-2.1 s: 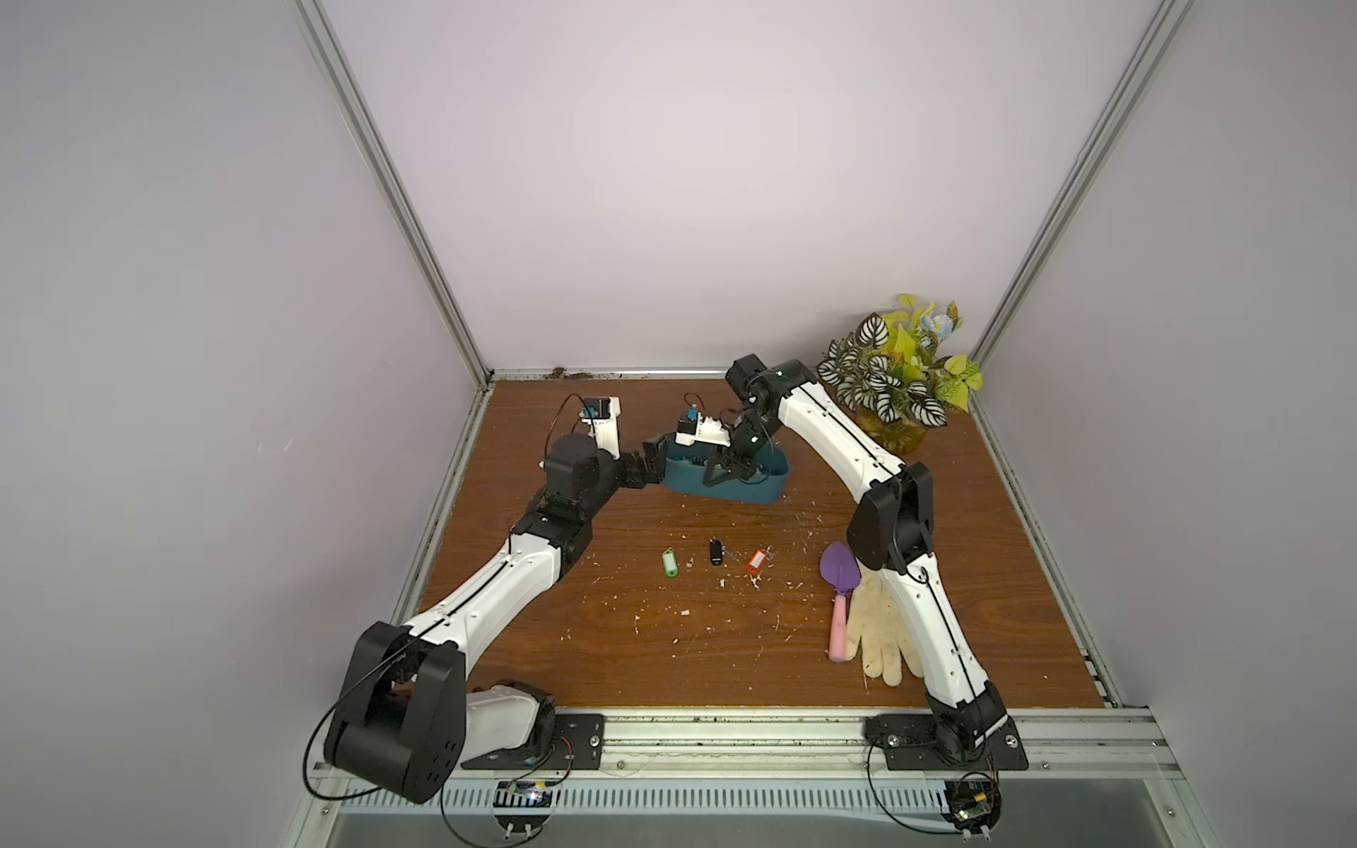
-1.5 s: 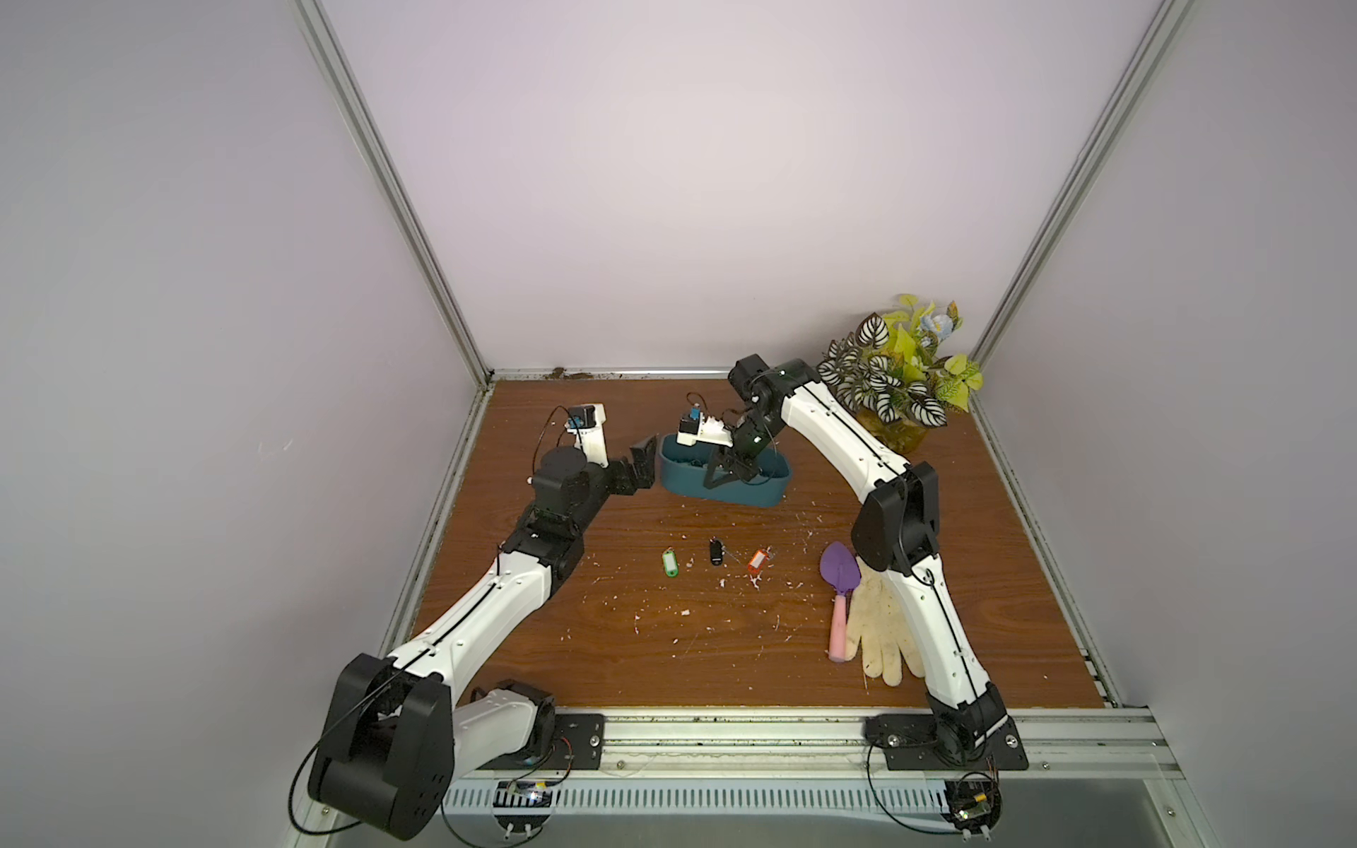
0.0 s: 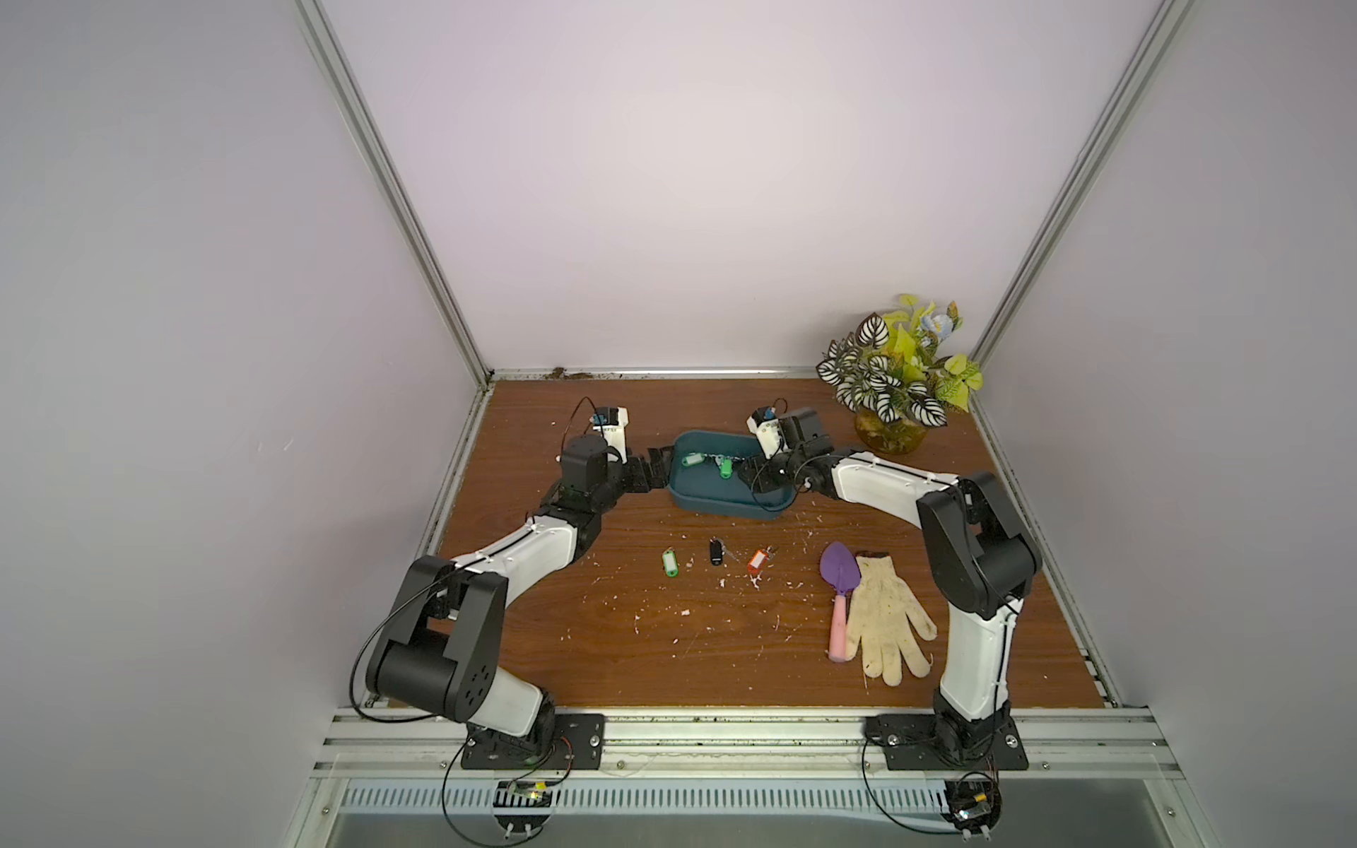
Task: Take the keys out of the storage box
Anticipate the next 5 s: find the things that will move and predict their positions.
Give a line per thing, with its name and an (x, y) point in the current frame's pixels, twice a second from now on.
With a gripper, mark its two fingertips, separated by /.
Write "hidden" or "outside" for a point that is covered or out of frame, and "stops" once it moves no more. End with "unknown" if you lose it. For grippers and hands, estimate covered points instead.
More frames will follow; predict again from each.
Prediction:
key with black tag: (744, 469) (744, 469) (744, 469) (744, 469) (744, 469) (744, 469) (744, 469) (743, 469) (760, 477) (771, 562) (759, 605)
robot's left gripper: (634, 451)/(673, 449) (639, 450)/(677, 447) (639, 452)/(677, 450) (638, 453)/(677, 450) (638, 453)/(677, 450) (638, 453)/(677, 450) (636, 454)/(675, 451) (635, 454)/(675, 451) (638, 452)/(677, 449) (663, 450)/(703, 450) (673, 455)/(715, 455)
robot's right gripper: (740, 472)/(760, 466) (735, 462)/(757, 456) (731, 457)/(744, 452) (740, 453)/(741, 453) (740, 444)/(740, 444) (731, 467)/(750, 458) (733, 466)/(747, 461) (743, 455)/(744, 454) (749, 439)/(750, 438) (767, 568)/(768, 568) (767, 602)/(768, 601)

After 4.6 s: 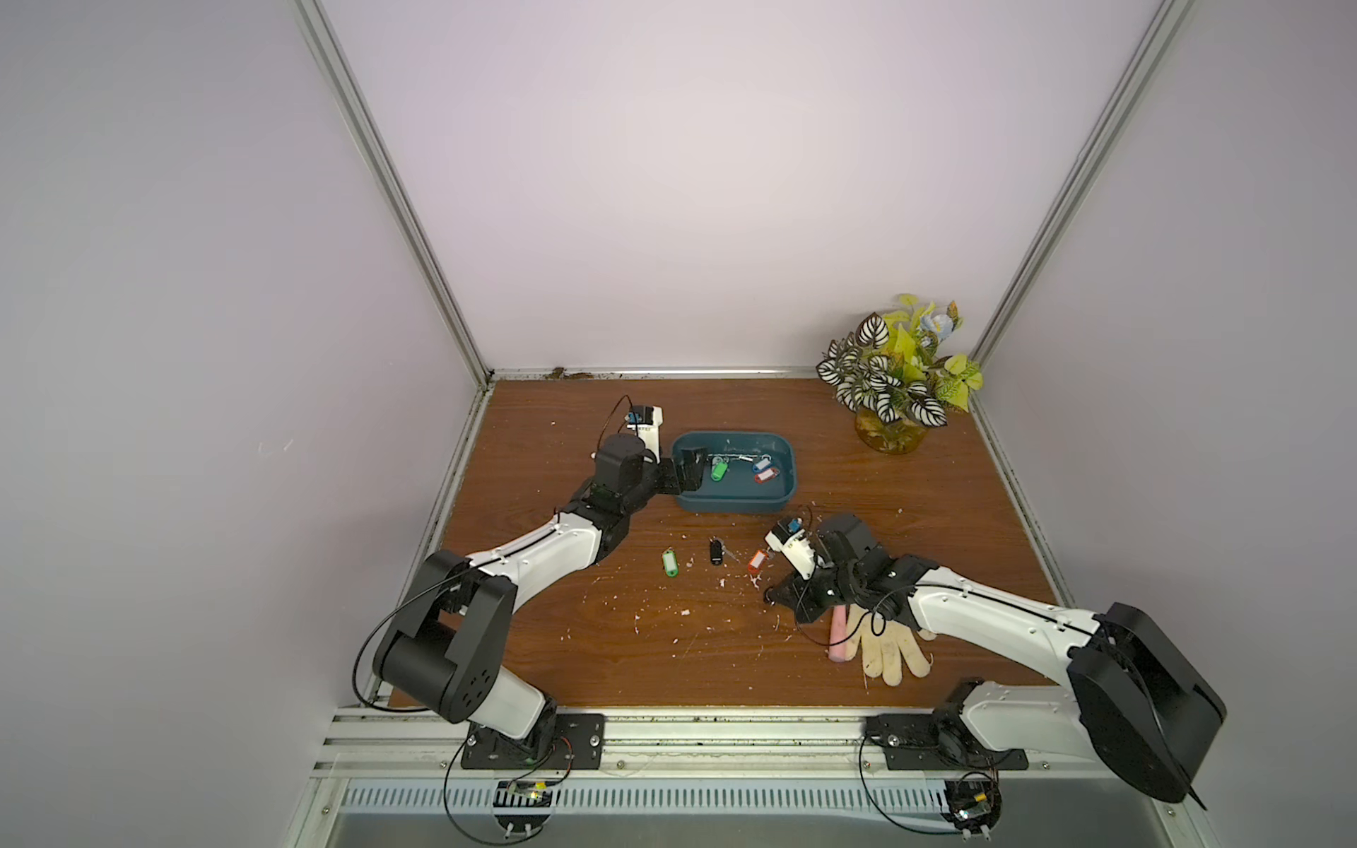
key with bright green tag: (719, 469) hidden (719, 469) hidden hidden hidden (725, 473) (725, 473) (735, 454) (736, 447) hidden
robot's left gripper: (666, 451)/(707, 452) (676, 451)/(719, 451) (695, 438)/(743, 441) (707, 445)/(746, 446) (715, 458)/(738, 458) (719, 459)/(733, 459) (725, 455)/(731, 455) (728, 454)/(729, 454) (730, 440)/(730, 440) (728, 431)/(728, 431) (727, 554)/(727, 554)
robot's right gripper: (772, 593)/(773, 592) (764, 605)/(767, 602) (770, 555)/(797, 537) (799, 507)/(846, 493) (801, 504)/(847, 493) (799, 504)/(844, 492) stops

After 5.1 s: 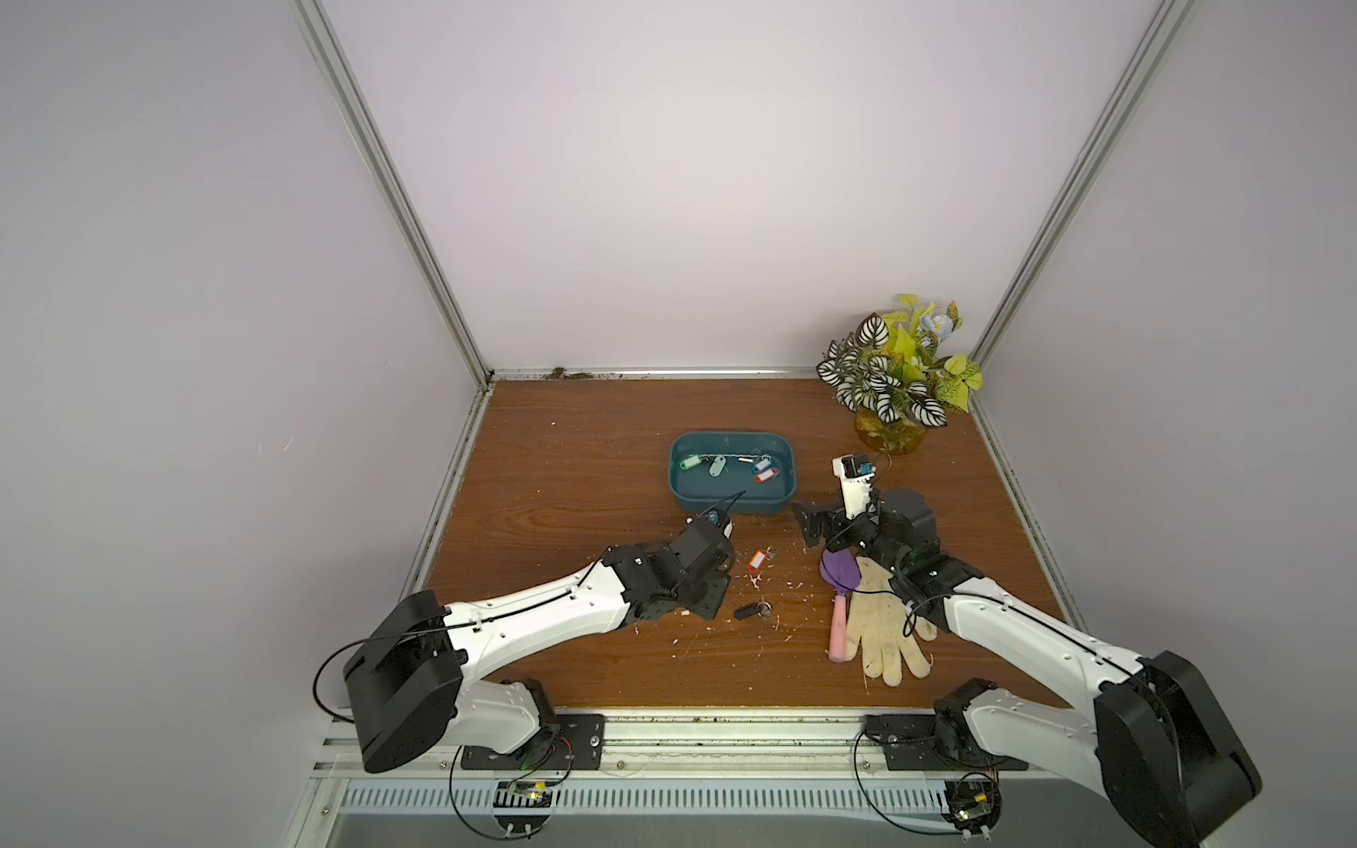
robot's left gripper: (715, 581)/(715, 581) (723, 594)/(723, 594) (715, 576)/(727, 580) (709, 579)/(733, 589) (715, 587)/(719, 588) (704, 589)/(728, 599) (659, 454)/(707, 453) (624, 452)/(668, 442) stops
robot's right gripper: (794, 504)/(836, 491) (795, 504)/(837, 491) (794, 507)/(836, 495) (793, 509)/(835, 497) (792, 509)/(834, 497) (791, 510)/(833, 498) (738, 463)/(779, 449) (709, 461)/(740, 449) (709, 456)/(732, 449) (711, 452)/(721, 450) (715, 449)/(716, 449)

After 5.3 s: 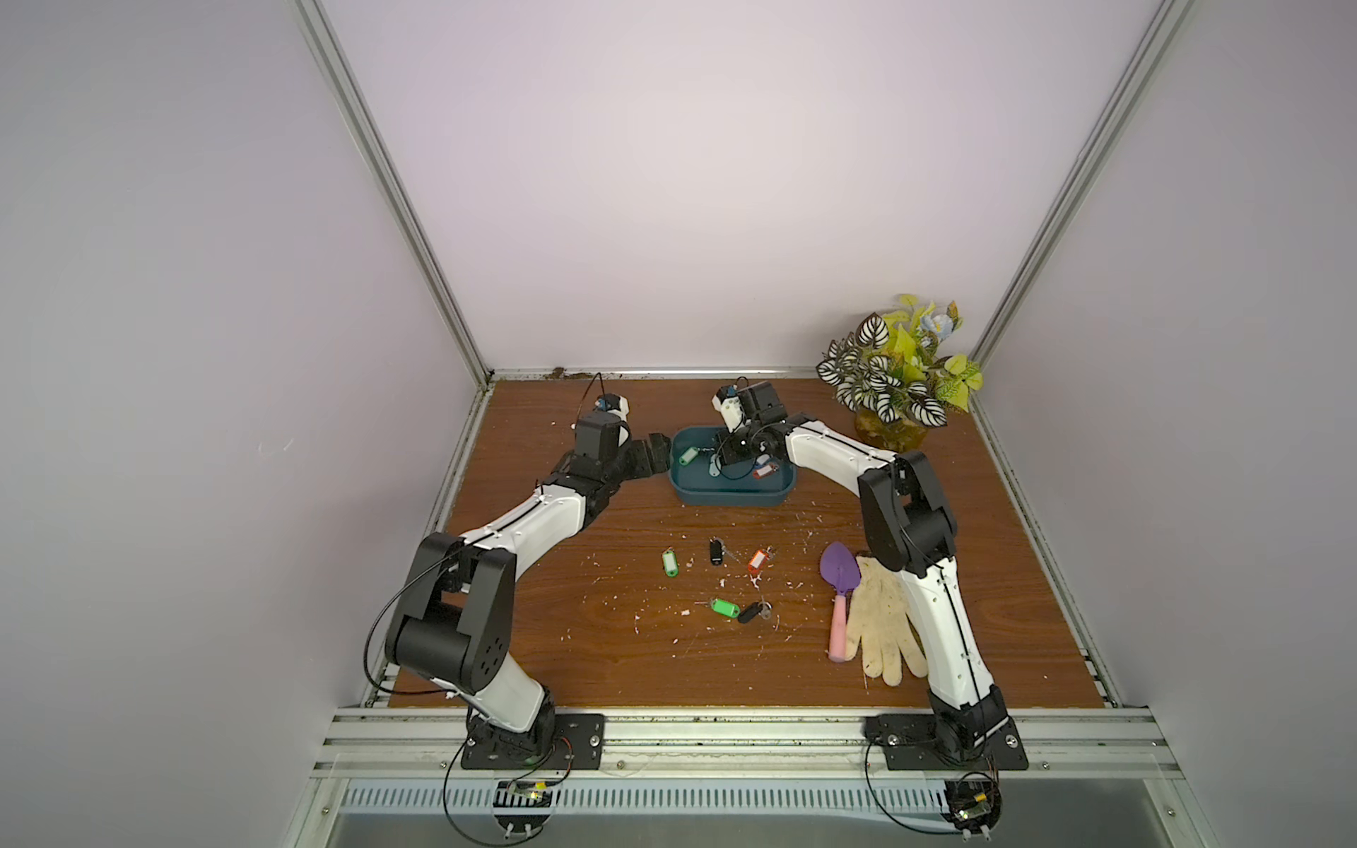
key with pale blue tag: (715, 464) (717, 464) (716, 465) (715, 466) (714, 462) (712, 451) (716, 437) (733, 501) (701, 586) (681, 607) (672, 613)
robot's left gripper: (628, 450)/(669, 441) (631, 447)/(672, 439) (634, 446)/(674, 439) (634, 446)/(675, 439) (634, 446)/(675, 439) (634, 446)/(675, 439) (654, 449)/(692, 449) (710, 483)/(740, 505) (633, 486)/(678, 485) (599, 494)/(645, 479) (610, 487)/(655, 472)
robot's right gripper: (716, 447)/(717, 446) (717, 426)/(725, 423) (709, 454)/(724, 452) (707, 455)/(719, 454) (712, 455)/(713, 455) (716, 450)/(716, 450) (720, 420)/(721, 420) (736, 491)/(737, 491) (699, 575)/(699, 575) (674, 594)/(675, 594) (687, 583)/(694, 571)

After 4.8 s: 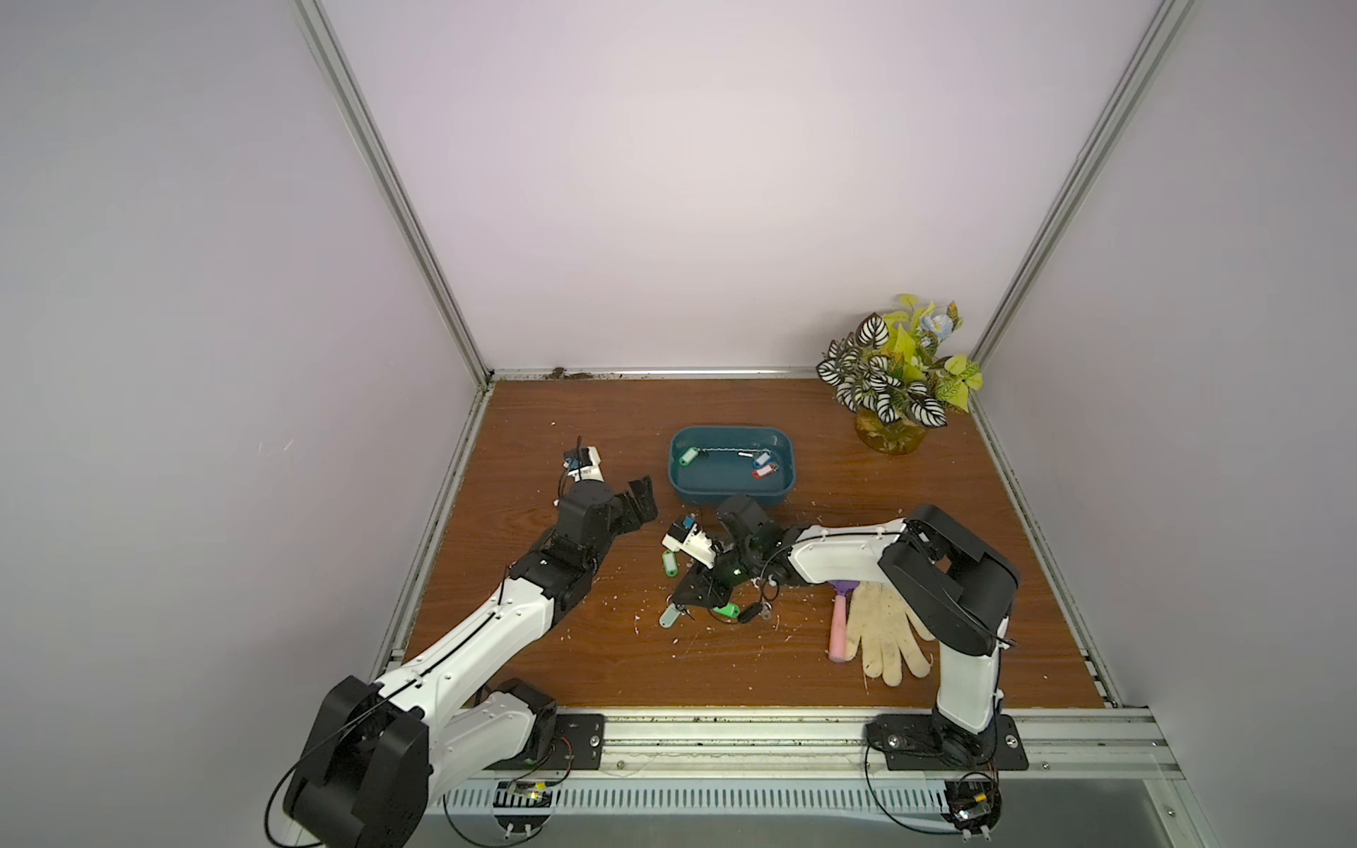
robot's left gripper: (602, 494)/(648, 478) (651, 458)/(697, 449) (699, 445)/(732, 444) (699, 448)/(723, 448) (700, 445)/(716, 445) (704, 444)/(710, 444) (711, 440)/(716, 440) (724, 424)/(724, 424) (718, 446)/(745, 449) (696, 448)/(721, 448) (705, 452)/(717, 452)
robot's right gripper: (673, 598)/(678, 591) (738, 528)/(759, 505) (781, 502)/(821, 485) (785, 502)/(825, 487) (783, 506)/(821, 491) (782, 507)/(819, 491) (782, 506)/(820, 491) (783, 506)/(820, 490) (784, 501)/(822, 486) (782, 486)/(821, 472) (783, 487)/(822, 474)

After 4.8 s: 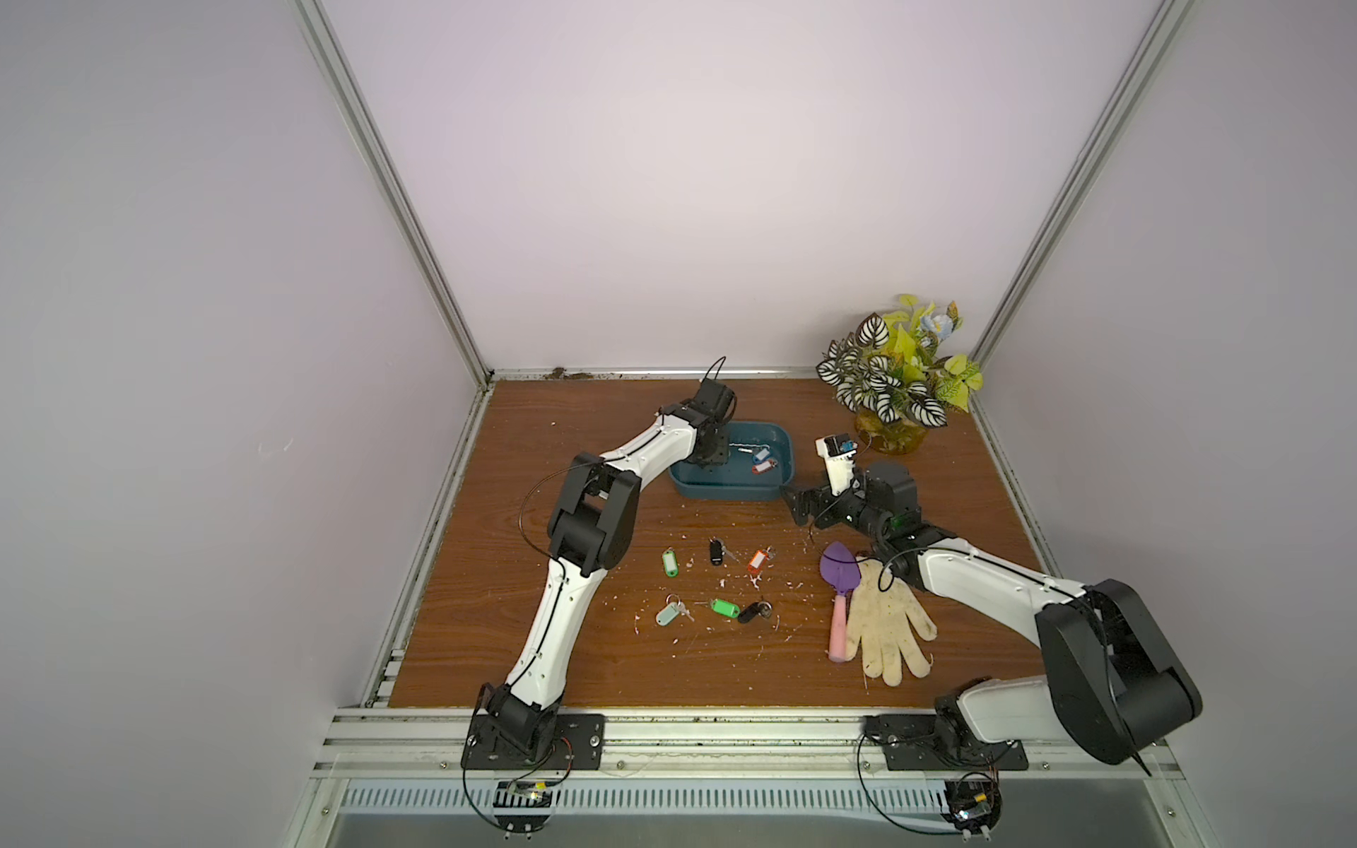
key with mint green tag: hidden (708, 464) (717, 462) hidden hidden (778, 636) (772, 647) stops
robot's left gripper: (704, 452)/(718, 453) (711, 452)/(711, 452) (718, 428)/(718, 428) (744, 468)/(745, 468) (782, 591)/(782, 591) (777, 625)/(779, 626) (763, 613)/(785, 631) (750, 441)/(795, 450) (734, 442)/(762, 444) (756, 440)/(779, 445) (761, 446)/(772, 449)
robot's right gripper: (782, 487)/(821, 473) (784, 488)/(823, 474) (785, 487)/(824, 474) (806, 474)/(850, 466) (840, 475)/(888, 477) (840, 483)/(887, 486) (840, 486)/(886, 488) (838, 489)/(885, 490) (830, 485)/(877, 483) stops

